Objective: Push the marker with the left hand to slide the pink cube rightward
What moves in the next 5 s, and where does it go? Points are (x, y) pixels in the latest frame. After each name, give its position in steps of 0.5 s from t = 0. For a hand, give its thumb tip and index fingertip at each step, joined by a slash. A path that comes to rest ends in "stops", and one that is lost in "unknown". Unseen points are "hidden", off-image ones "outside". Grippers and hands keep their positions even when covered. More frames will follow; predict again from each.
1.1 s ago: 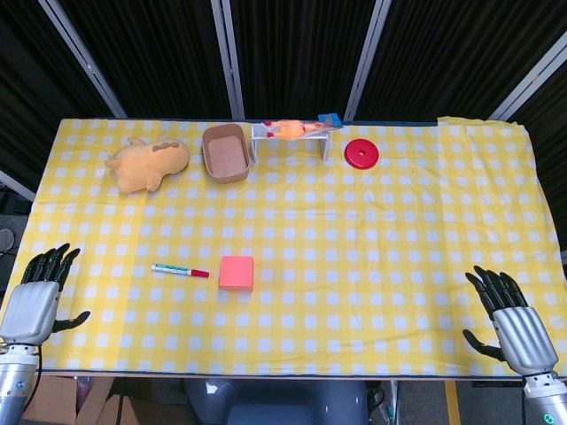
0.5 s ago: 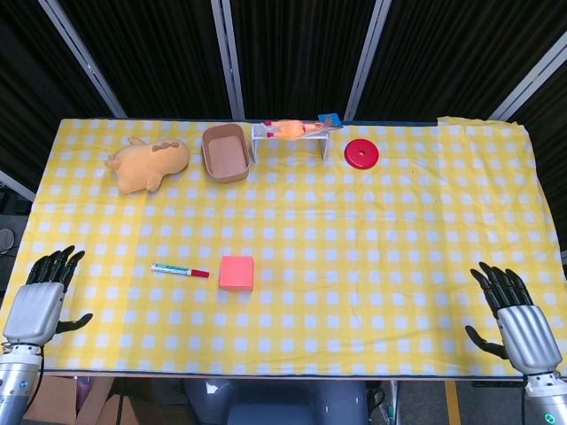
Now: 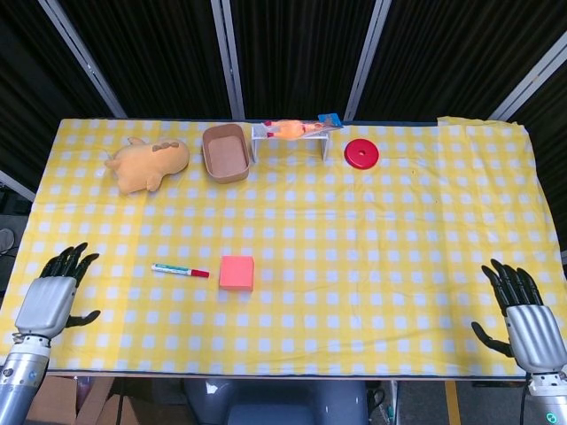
marker with red cap: (180, 270) (180, 270) (180, 270) (180, 270) (180, 272) (184, 275) (196, 275) (217, 274) (237, 276) (254, 277) (265, 277)
pink cube: (237, 273) (237, 273) (237, 273) (237, 273) (237, 273) (237, 273) (241, 273) (261, 272) (280, 274) (297, 274) (308, 273)
left hand: (99, 312)/(97, 255) (133, 280)/(134, 258) (164, 276)/(165, 260) (172, 274)/(172, 262) (175, 276)/(175, 267) (178, 279)/(178, 270) (191, 280)/(190, 271) (213, 279)/(212, 270) (229, 280)/(229, 272) (247, 280)/(246, 272) (258, 280)/(257, 272)

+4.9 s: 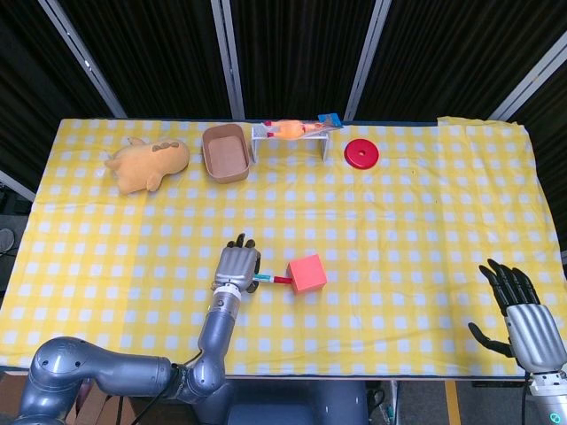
marker with red cap: (263, 278) (272, 272) (284, 271) (299, 273) (307, 272) (311, 269) (307, 268) (264, 258) (200, 254) (164, 263) (169, 265)
pink cube: (307, 274) (315, 271) (328, 270) (343, 271) (349, 271) (354, 270) stops
left hand: (256, 282)/(255, 274) (264, 275)/(263, 267) (276, 275)/(276, 267) (291, 276)/(290, 267) (298, 275)/(298, 267) (302, 274)/(302, 265) (298, 272)/(298, 263) (256, 262)/(256, 253) (193, 259)/(193, 250) (157, 268)/(156, 259) (149, 274)/(149, 228)

